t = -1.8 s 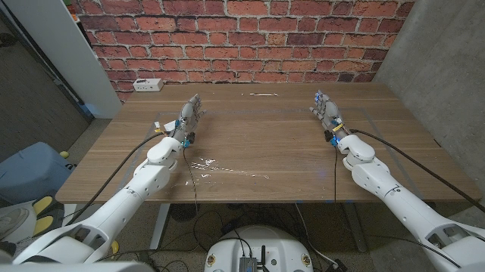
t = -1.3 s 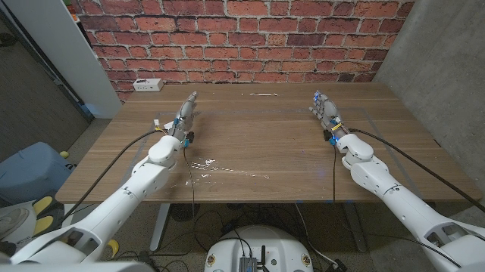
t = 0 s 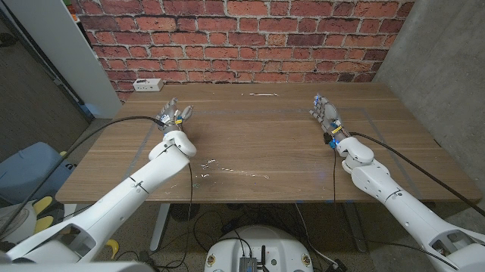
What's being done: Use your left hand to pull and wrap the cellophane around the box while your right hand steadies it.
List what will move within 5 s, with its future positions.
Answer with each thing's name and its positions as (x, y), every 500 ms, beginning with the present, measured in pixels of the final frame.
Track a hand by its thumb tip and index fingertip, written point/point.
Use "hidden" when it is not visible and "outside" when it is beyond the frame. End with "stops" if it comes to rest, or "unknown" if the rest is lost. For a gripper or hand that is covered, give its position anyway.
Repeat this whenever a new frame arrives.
small white cube box: hidden hidden hidden hidden hidden hidden hidden (193, 111) (206, 108) (219, 108) (229, 111)
left robot hand: (192, 106)/(176, 98) (190, 113)/(172, 108) (187, 120)/(168, 118) (183, 125)/(166, 122) (182, 126)/(166, 121) (188, 122)/(173, 116) (197, 114)/(183, 109) (207, 107)/(193, 102) (219, 105)/(207, 99) (231, 105)/(221, 99) (240, 109)/(232, 102)
right robot hand: (310, 111)/(316, 97) (310, 112)/(316, 97) (310, 112)/(315, 98) (310, 113)/(316, 98) (312, 114)/(317, 99) (313, 115)/(319, 100) (315, 115)/(321, 101) (318, 116)/(324, 101) (318, 116)/(325, 101) (320, 117)/(327, 102) (321, 118)/(329, 103)

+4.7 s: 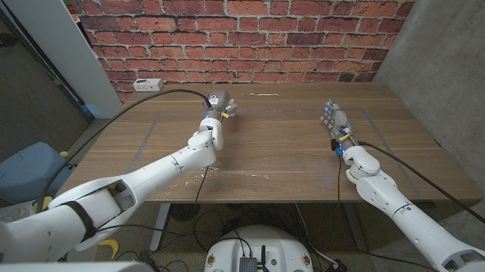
small white cube box: (224, 108) (233, 113) (241, 118) (250, 122) (249, 124) stops
left robot hand: (236, 106)/(227, 99) (243, 110)/(235, 103) (251, 115)/(244, 108) (258, 119)/(252, 112) (258, 121)/(252, 113) (257, 122)/(252, 113) (256, 120)/(252, 107) (255, 118)/(249, 104) (253, 119)/(249, 107) (252, 123)/(247, 110) (247, 130)/(243, 118)
right robot hand: (321, 118)/(328, 103) (322, 119)/(329, 103) (323, 119)/(331, 103) (324, 120)/(332, 103) (324, 120)/(331, 103) (323, 120)/(331, 103) (322, 120)/(329, 103) (322, 122)/(327, 106) (323, 126)/(325, 110) (322, 132)/(320, 115) (321, 137)/(314, 121)

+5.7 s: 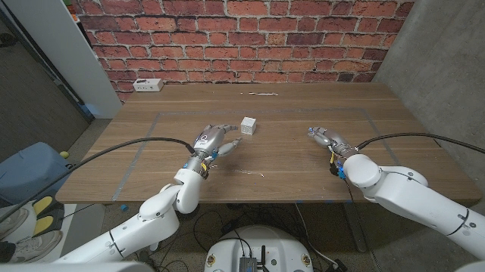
left robot hand: (241, 138)/(238, 128) (236, 145)/(233, 136) (235, 153)/(230, 142) (232, 162)/(228, 148) (227, 173)/(223, 154) (223, 177)/(217, 158) (218, 170)/(212, 161) (218, 168)/(209, 161) (217, 171)/(205, 160) (213, 175)/(203, 159) (211, 174)/(202, 158)
right robot hand: (314, 138)/(309, 130) (308, 141)/(307, 134) (305, 148)/(308, 139) (305, 155)/(308, 142) (304, 157)/(309, 139) (301, 161)/(307, 139) (299, 172)/(301, 151) (299, 177)/(297, 156) (298, 174)/(296, 153) (295, 168)/(295, 148) (293, 162)/(296, 144)

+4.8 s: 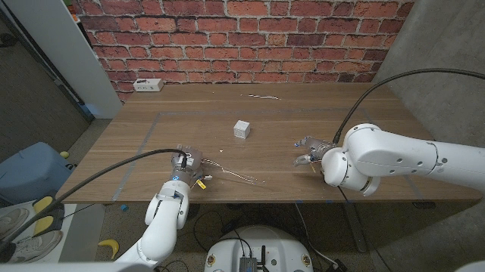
clear cellophane sheet: (246, 140) (246, 138) (246, 136) (246, 133) (245, 131) (245, 129) (244, 127) (243, 126) (243, 123) (243, 120) (244, 117)
left robot hand: (211, 177)/(202, 159) (211, 171)/(202, 156) (213, 166)/(205, 150) (212, 161)/(205, 142) (211, 156)/(205, 135) (209, 148)/(204, 129) (207, 142)/(203, 125) (206, 135)/(201, 120) (207, 123)/(201, 109) (208, 113)/(202, 98) (212, 102)/(207, 88)
right robot hand: (294, 164)/(295, 145) (293, 159)/(299, 142) (292, 156)/(291, 138) (292, 156)/(287, 136) (284, 151)/(281, 130) (273, 145)/(270, 130) (271, 142)/(267, 141) (272, 135)/(269, 132) (272, 127)/(269, 124) (271, 119)/(269, 116) (274, 113)/(271, 110)

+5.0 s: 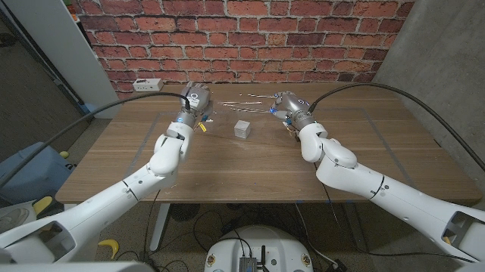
clear cellophane sheet: (244, 117) (246, 115) (248, 114) (250, 114) stops
left robot hand: (212, 102)/(207, 88) (217, 97)/(212, 84) (221, 97)/(217, 85) (228, 102)/(224, 89) (233, 107)/(230, 94) (234, 109)/(232, 95) stops
right robot hand: (274, 113)/(271, 110) (276, 108)/(274, 105) (278, 106)/(275, 104) (279, 109)/(276, 107) (276, 110)/(274, 103) (279, 103)/(280, 91) (281, 100)/(283, 86) (277, 104)/(278, 94) (268, 110)/(268, 104) (266, 119)/(264, 115) (265, 125)/(263, 122)

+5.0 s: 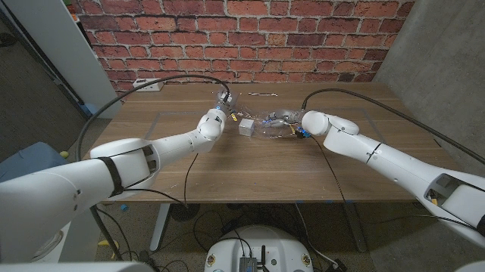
clear cellophane sheet: (253, 115) (251, 115) (249, 115) (247, 116) (245, 117) (243, 117) (243, 118) (247, 118) (252, 117) (256, 116) (259, 116)
left robot hand: (237, 107)/(235, 94) (235, 104)/(232, 91) (232, 104)/(227, 92) (227, 111)/(221, 99) (222, 117)/(215, 104) (215, 120)/(208, 108) (217, 122)/(210, 111) (225, 119)/(219, 107) (236, 112)/(231, 98) (247, 106)/(243, 89) (254, 102)/(251, 84)

